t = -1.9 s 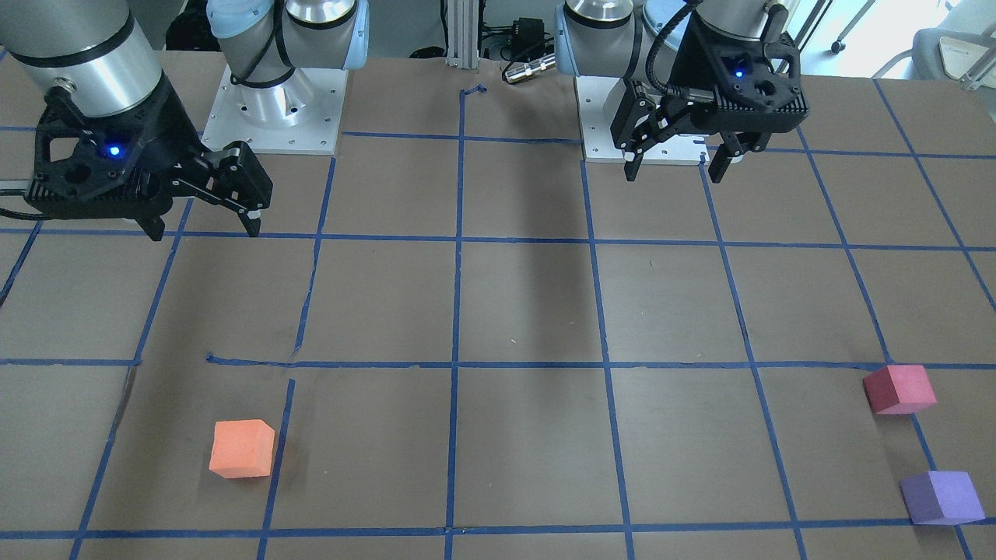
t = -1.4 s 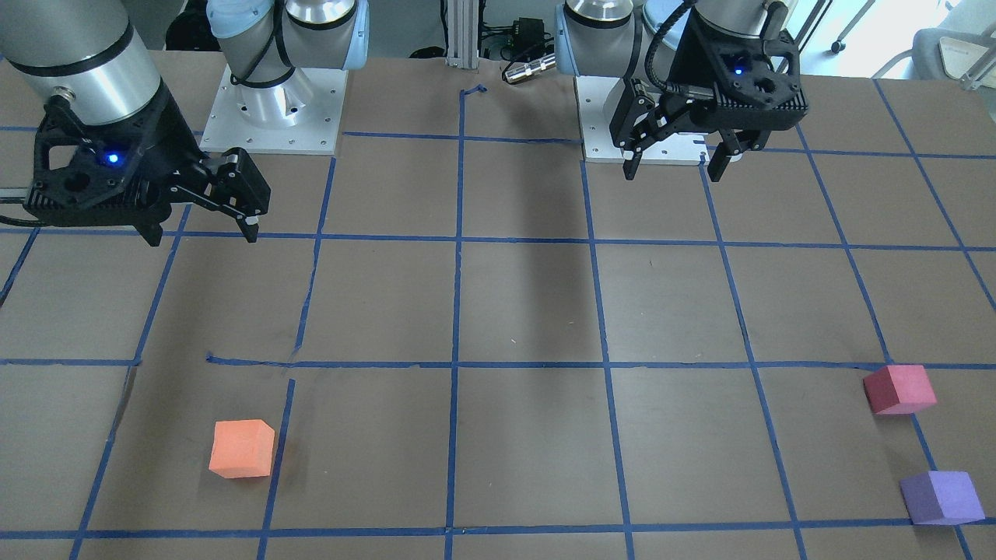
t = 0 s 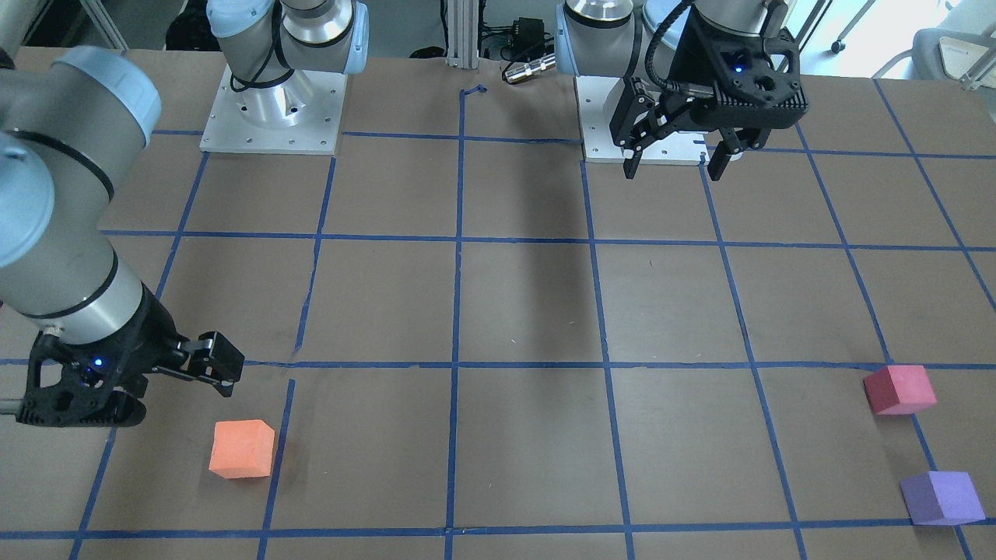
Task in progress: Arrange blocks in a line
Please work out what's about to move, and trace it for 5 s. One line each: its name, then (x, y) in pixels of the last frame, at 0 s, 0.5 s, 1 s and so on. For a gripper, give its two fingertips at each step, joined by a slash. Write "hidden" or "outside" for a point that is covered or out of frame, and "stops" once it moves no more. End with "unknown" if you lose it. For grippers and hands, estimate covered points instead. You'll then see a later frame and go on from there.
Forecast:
orange block: (243, 448) (243, 448) (243, 448) (243, 448) (278, 455) (314, 462) (382, 448) (453, 422) (470, 412) stops
robot's right gripper: (229, 414)/(151, 414) (231, 434)/(156, 435) (243, 446)/(171, 447) (263, 446)/(196, 447) (265, 453)/(206, 453) (291, 466)/(251, 466) (415, 443)/(376, 443) (478, 417)/(442, 417) (488, 411)/(453, 410) (491, 410)/(456, 410) (494, 409)/(446, 410)

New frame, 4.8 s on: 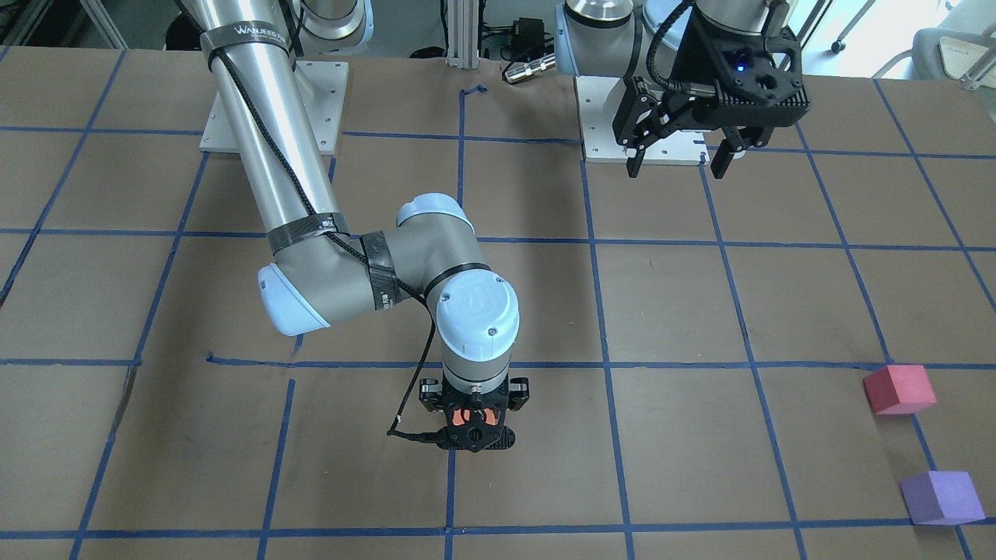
orange block: (473, 409) (473, 409) (473, 409) (473, 409) (473, 409) (473, 409) (473, 409) (473, 409) (473, 409) (473, 409) (525, 408)
robot's left gripper: (710, 175)/(633, 174) (710, 175)/(633, 174) (709, 190)/(634, 190) (684, 275)/(612, 275) (597, 352)/(530, 353) (529, 387)/(466, 390) (506, 402)/(446, 405) (496, 405)/(438, 407) (494, 413)/(439, 414) (484, 415)/(452, 416) (518, 409)/(484, 412)
robot's right gripper: (491, 410)/(453, 411) (487, 408)/(423, 409) (378, 376)/(302, 376) (291, 279)/(205, 281) (285, 247)/(202, 248) (281, 238)/(197, 239) stops

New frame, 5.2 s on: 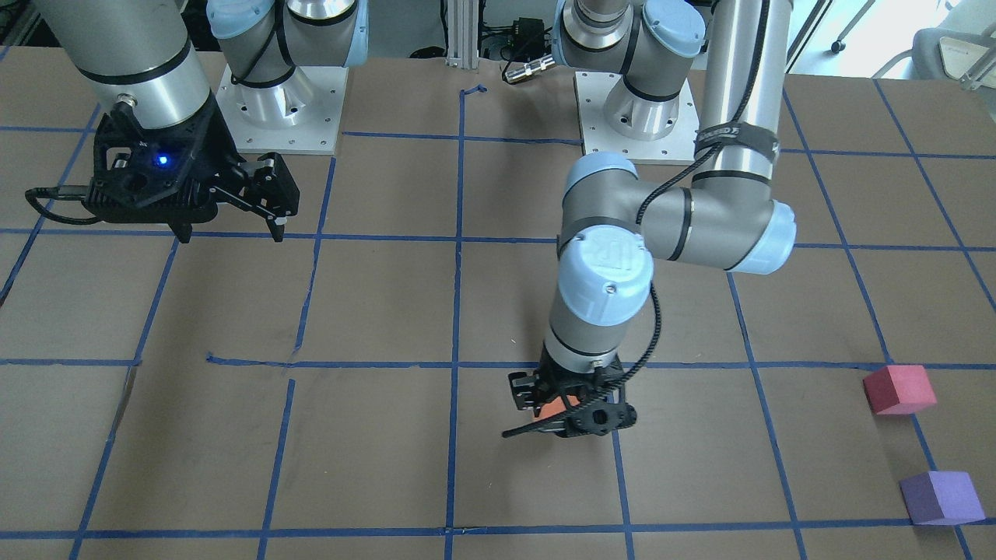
orange block: (562, 408) (695, 398) (827, 389) (904, 395) (930, 415) (954, 434) (946, 437) (938, 440) (931, 443) stops
robot's left gripper: (569, 404)/(535, 409) (722, 393)/(687, 397) (862, 375)/(827, 379) (937, 401)/(900, 404) (972, 427)/(939, 431) (965, 439)/(933, 442) (960, 442)/(927, 444) (955, 446)/(922, 448) (943, 451)/(911, 452) stops

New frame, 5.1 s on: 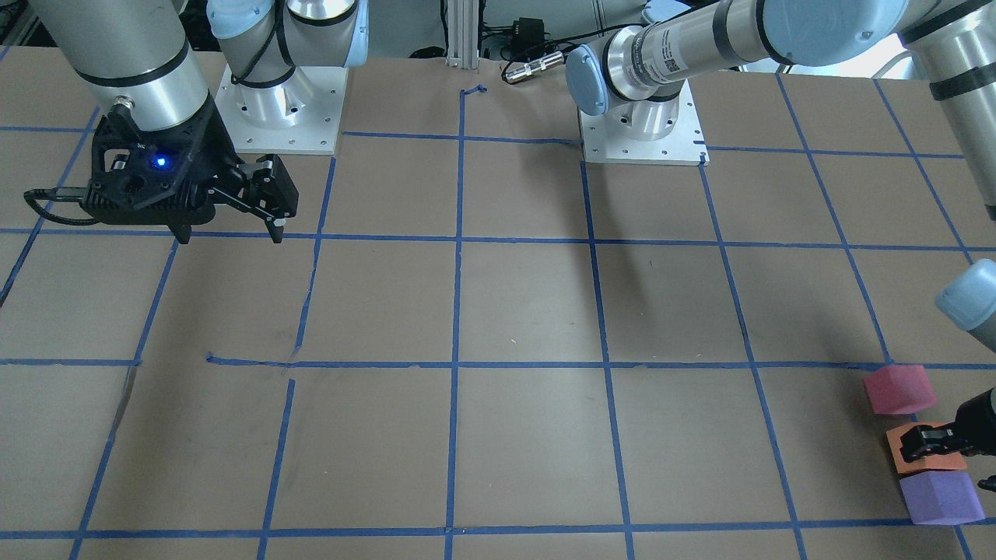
robot's left gripper: (937, 456)/(905, 457) (935, 453)/(904, 454) (952, 448)/(899, 450) (950, 446)/(894, 449) (935, 449)/(881, 450) (951, 435)/(894, 435) (979, 387)/(918, 386) (941, 311)/(878, 308) (865, 262)/(798, 265) (742, 224)/(666, 235) (682, 201)/(602, 209)
robot's right gripper: (276, 237)/(191, 237) (276, 237)/(191, 237) (275, 236)/(190, 236) (275, 236)/(190, 236) (275, 236)/(190, 237) (274, 237)/(189, 238) (273, 237)/(188, 237) (272, 237)/(187, 237) (267, 237)/(181, 237) (261, 236)/(173, 235) (255, 234)/(165, 233)

